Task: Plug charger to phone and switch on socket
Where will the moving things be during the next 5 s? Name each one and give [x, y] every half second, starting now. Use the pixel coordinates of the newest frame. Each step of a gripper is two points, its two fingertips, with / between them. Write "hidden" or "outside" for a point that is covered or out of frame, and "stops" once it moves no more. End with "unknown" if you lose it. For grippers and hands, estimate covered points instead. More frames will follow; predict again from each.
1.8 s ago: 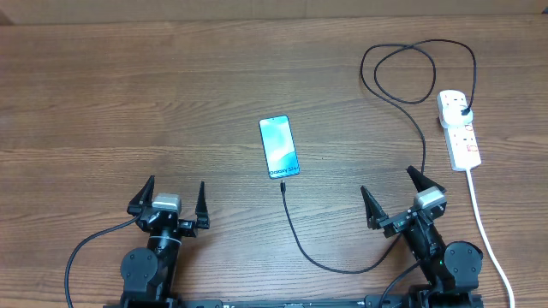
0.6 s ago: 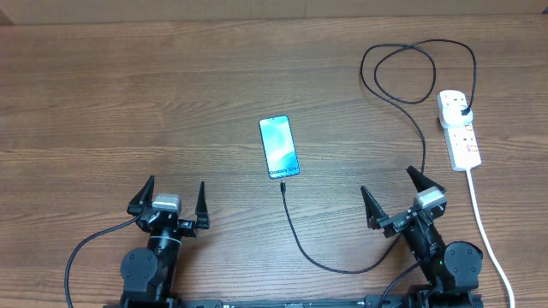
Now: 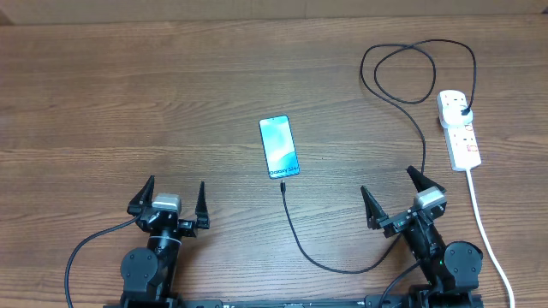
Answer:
robot's left gripper: [155, 179]/[201, 183] [154, 179]/[201, 183] [144, 178]/[194, 182] [140, 155]/[195, 166] [163, 120]/[213, 128] [188, 112]/[224, 107] [241, 122]/[245, 122] [251, 128]/[290, 124] [255, 124]/[294, 122] [261, 131]/[299, 130] [263, 129]/[299, 129]
robot's right gripper: [365, 187]/[408, 168] [365, 187]/[408, 168] [366, 186]/[408, 168] [388, 184]/[438, 162] [392, 141]/[441, 128] [376, 125]/[420, 118] [370, 131]/[405, 129] [359, 136]/[397, 141] [377, 134]/[418, 148] [391, 129]/[433, 146] [391, 129]/[433, 145]

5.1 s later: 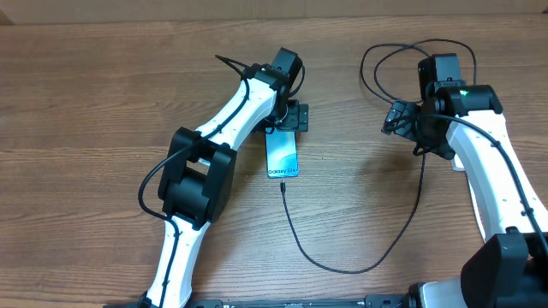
blue-screen Galaxy phone: [281, 147] [283, 148] [278, 152] [275, 154] [274, 156] [274, 156] [274, 156] [274, 156] [273, 156] [270, 157] [268, 157]
black charger cable plug: [283, 187] [283, 187] [279, 189] [276, 191] [275, 192] stops
robot's left gripper: [264, 128]/[300, 128] [267, 131]/[303, 132] [257, 146]/[293, 149] [254, 152]/[291, 155] [253, 157]/[290, 160] [256, 149]/[293, 152] [254, 153]/[292, 154] [254, 151]/[290, 152] [253, 151]/[290, 152] [247, 154]/[285, 153] [248, 152]/[285, 155]

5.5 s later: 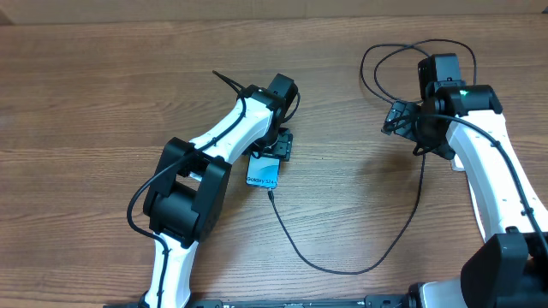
blue-screen Galaxy phone: [265, 157] [265, 157] [270, 150] [275, 153] [298, 159] [301, 161] [306, 159] [312, 157] [309, 157] [306, 158] [296, 152]
robot's left gripper: [252, 153]/[278, 157] [252, 153]/[279, 156] [257, 143]/[285, 143] [265, 155]/[294, 148] [287, 166]/[313, 151] [289, 166]/[315, 150] [300, 163]/[323, 142] [301, 163]/[324, 142] [301, 163]/[324, 142] [300, 163]/[323, 142] [286, 154]/[311, 144]

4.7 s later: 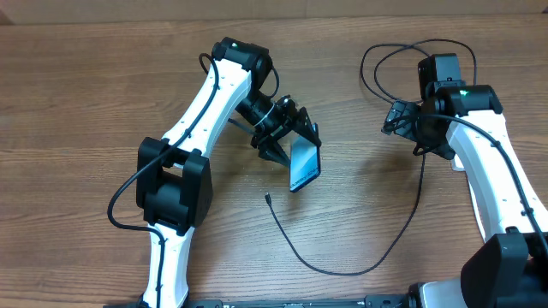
blue-screen Galaxy phone: [305, 158] [296, 151] [295, 149] [295, 148] [295, 147] [295, 147] [297, 145] [299, 138] [302, 131] [302, 118] [297, 96]
robot's left gripper: [293, 162]/[317, 146] [285, 151]/[310, 143] [284, 151]/[309, 143] [285, 148]/[310, 140] [285, 149]/[310, 141] [285, 149]/[310, 141] [285, 148]/[310, 141] [286, 147]/[309, 140] [288, 140]/[310, 132] [286, 114]/[298, 102] [305, 96]/[306, 89]
robot's right gripper: [392, 129]/[433, 145] [392, 129]/[433, 145] [371, 123]/[405, 136] [336, 132]/[360, 140] [301, 152]/[324, 158] [293, 153]/[309, 158] [292, 155]/[300, 158] [296, 159]/[296, 159] [299, 153]/[299, 153] [307, 131]/[307, 131] [300, 109]/[300, 109]

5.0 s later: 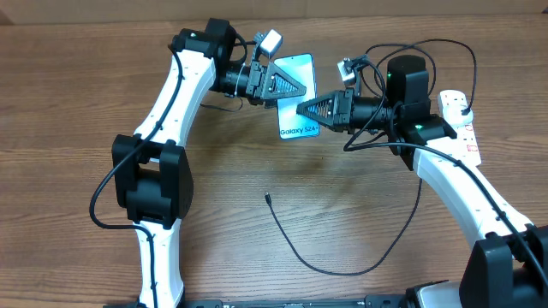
blue-screen Galaxy phone: [297, 96] [297, 93] [300, 81] [304, 68] [304, 67] [305, 74] [309, 118] [313, 162] [323, 168] [327, 162] [322, 152]
robot's left gripper: [305, 96]/[306, 89] [309, 76]/[309, 74] [313, 64]/[313, 62] [320, 66]/[321, 62] [320, 62]/[320, 61] [318, 69]/[319, 69] [291, 138]/[292, 138] [317, 166]/[318, 166] [331, 169]/[332, 168] [337, 161]/[338, 160] [330, 149]/[330, 149]
robot's right gripper: [300, 109]/[300, 109] [300, 107]/[300, 107] [302, 97]/[302, 97] [306, 81]/[306, 81] [306, 82]/[308, 84] [317, 80]/[327, 91] [350, 135]/[374, 157] [361, 144]/[392, 166] stops

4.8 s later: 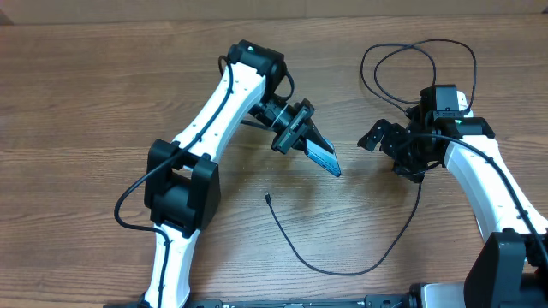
blue-screen Galaxy phone: [323, 155] [322, 148] [321, 147] [294, 144] [255, 130] [222, 117] stops
robot's left gripper: [331, 153]/[332, 152] [332, 147]/[333, 146] [332, 146]/[332, 145] [302, 146]/[303, 146] [241, 116]/[241, 116] [229, 116]/[229, 115] stops
robot's right gripper: [362, 145]/[393, 166] [362, 145]/[393, 166] [362, 145]/[393, 166] [361, 123]/[391, 142] [329, 161]/[347, 165] [289, 210]/[300, 205] [280, 219]/[287, 215] [305, 200]/[309, 198] [305, 193]/[317, 190] [296, 191]/[326, 185] [302, 177]/[334, 173]

